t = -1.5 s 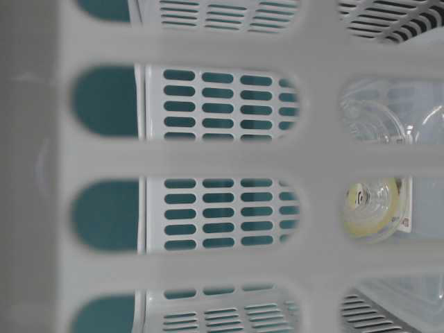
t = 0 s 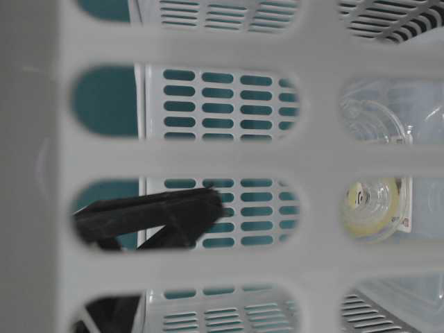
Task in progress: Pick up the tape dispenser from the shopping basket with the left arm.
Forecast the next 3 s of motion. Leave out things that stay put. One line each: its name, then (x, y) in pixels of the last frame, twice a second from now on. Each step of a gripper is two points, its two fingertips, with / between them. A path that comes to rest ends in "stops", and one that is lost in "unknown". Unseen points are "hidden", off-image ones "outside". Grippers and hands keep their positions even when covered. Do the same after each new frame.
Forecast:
clear tape dispenser with yellowish tape: (372, 177) (372, 177) (274, 170) (207, 173) (140, 176) (112, 175) (112, 173)
black robot gripper: (223, 211)/(214, 189) (382, 221)/(366, 198) (281, 216)/(282, 205) (217, 219)/(214, 206) (152, 222)/(145, 206) (126, 221)/(117, 205) (126, 219)/(117, 203)

